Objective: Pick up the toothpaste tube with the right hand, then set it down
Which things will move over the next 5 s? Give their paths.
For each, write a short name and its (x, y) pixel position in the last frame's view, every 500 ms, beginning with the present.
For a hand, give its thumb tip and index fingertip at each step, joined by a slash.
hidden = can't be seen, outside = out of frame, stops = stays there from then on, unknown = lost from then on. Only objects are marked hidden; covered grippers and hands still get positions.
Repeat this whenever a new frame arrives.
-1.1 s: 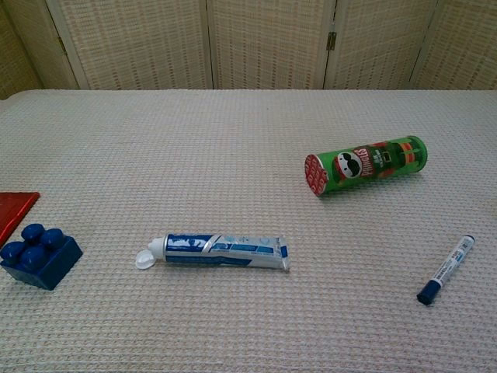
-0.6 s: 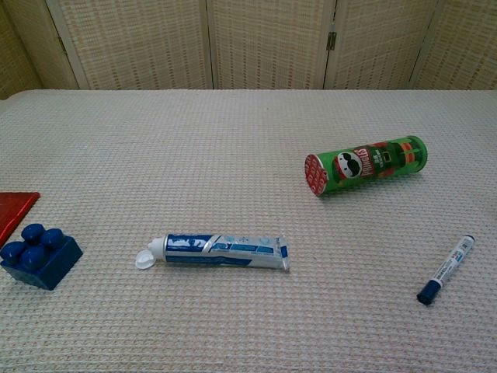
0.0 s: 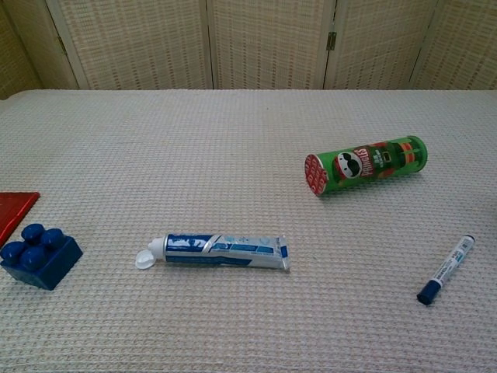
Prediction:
blue and white toothpaste tube: (218, 251) (218, 251) (218, 251) (218, 251) (212, 242) (210, 239) (211, 234) (215, 226) (225, 187) (226, 165) (208, 174)
left robot hand: outside outside outside outside outside outside outside outside outside (24, 146)/(54, 27) (77, 144)/(109, 17)
right robot hand: outside (370, 223)/(315, 143) (273, 256)/(227, 185) (241, 269)/(198, 204) (228, 260)/(195, 211) (217, 256)/(194, 224) (212, 248)/(197, 221) (209, 236)/(201, 212) (221, 195)/(217, 169) (226, 174)/(224, 144) (209, 183)/(207, 150)

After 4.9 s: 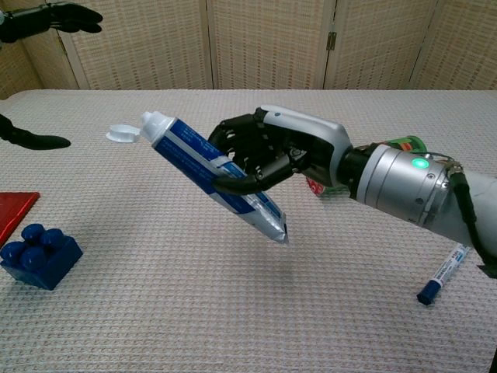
blue and white toothpaste tube: (211, 173) (196, 175) (191, 184) (203, 179) (190, 180) (160, 180) (137, 177) (146, 184) (194, 201) (231, 211) (214, 240)
left robot hand: (71, 143)/(102, 18) (103, 147)/(136, 13) (116, 147)/(150, 8) (104, 136)/(134, 2) (85, 49)/(141, 1) (104, 4)/(179, 23) (144, 25)/(208, 41) (150, 50)/(207, 49) (102, 45)/(164, 40) (53, 64)/(111, 53) (0, 76)/(47, 56)
right robot hand: (213, 183)/(210, 150) (196, 184)/(194, 151) (191, 195)/(190, 160) (204, 192)/(202, 156) (192, 193)/(191, 158) (162, 194)/(163, 158) (138, 189)/(142, 153) (145, 194)/(148, 160) (194, 211)/(189, 182) (238, 221)/(230, 196) (262, 133)/(226, 98)

